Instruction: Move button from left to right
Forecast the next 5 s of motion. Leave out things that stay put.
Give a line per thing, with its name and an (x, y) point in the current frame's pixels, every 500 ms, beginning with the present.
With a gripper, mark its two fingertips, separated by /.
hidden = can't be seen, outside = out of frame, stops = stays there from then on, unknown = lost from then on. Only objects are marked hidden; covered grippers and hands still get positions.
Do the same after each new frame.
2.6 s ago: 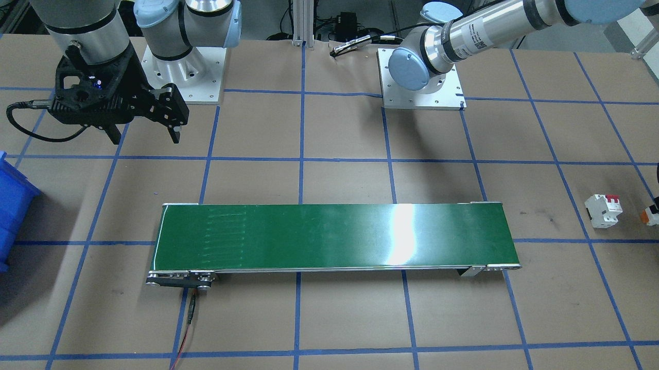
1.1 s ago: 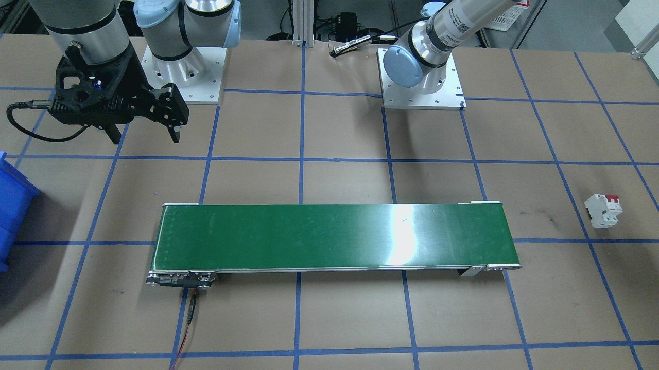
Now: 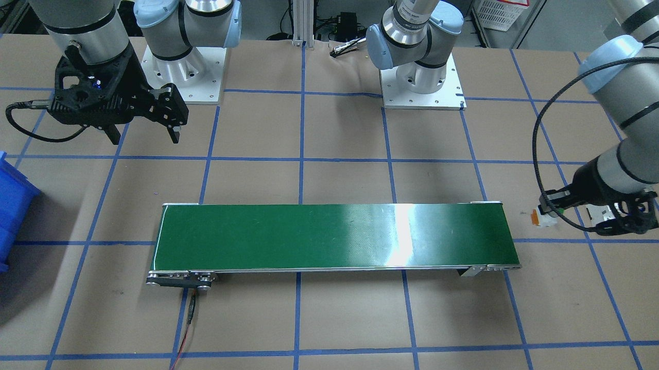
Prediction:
green push button with white and orange body: (544, 217) (515, 221) (491, 225) (477, 229) (463, 234) (444, 235) (422, 235) (399, 234) (375, 235) (352, 235) (327, 236)
left gripper: (116, 144)/(176, 142) (116, 144)/(176, 142) (116, 144)/(176, 142) (116, 144)/(176, 142) (116, 144)/(176, 142) (117, 152)/(177, 150) (118, 166)/(177, 164) (118, 181)/(178, 179) (132, 201)/(189, 199) (148, 222)/(202, 219) (167, 231)/(219, 228)
right gripper: (542, 210)/(547, 218) (511, 214)/(516, 223) (486, 218)/(491, 227) (474, 223)/(478, 232) (461, 228)/(465, 237) (457, 222)/(471, 228) (459, 207)/(491, 209) (460, 192)/(512, 189) (464, 186)/(519, 181) (468, 181)/(524, 175) (468, 178)/(525, 172)

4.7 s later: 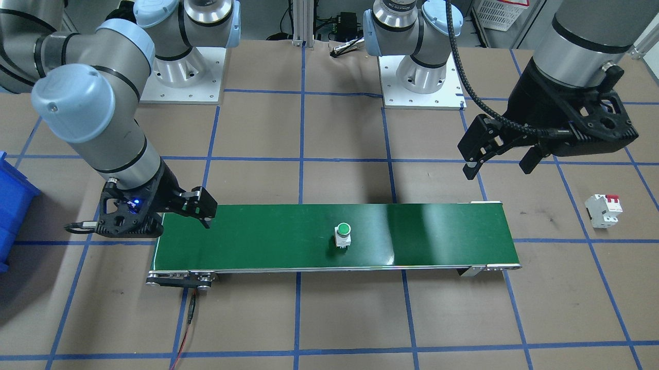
green push button with white and orange body: (343, 235) (317, 236) (292, 236) (267, 237) (242, 237) (200, 237) (146, 235) (92, 234) hidden hidden hidden
left gripper: (153, 230)/(207, 227) (175, 231)/(226, 228) (196, 232)/(245, 229) (205, 235)/(244, 232) (214, 237)/(243, 234) (188, 236)/(211, 234) (133, 233)/(154, 231) (78, 229)/(96, 228) outside outside outside

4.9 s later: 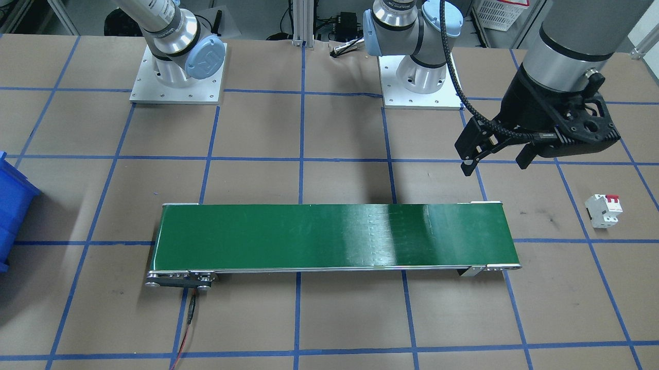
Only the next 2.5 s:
left gripper: outside outside outside (0, 148)/(47, 149) (66, 144)/(118, 146) (143, 139)/(200, 143)

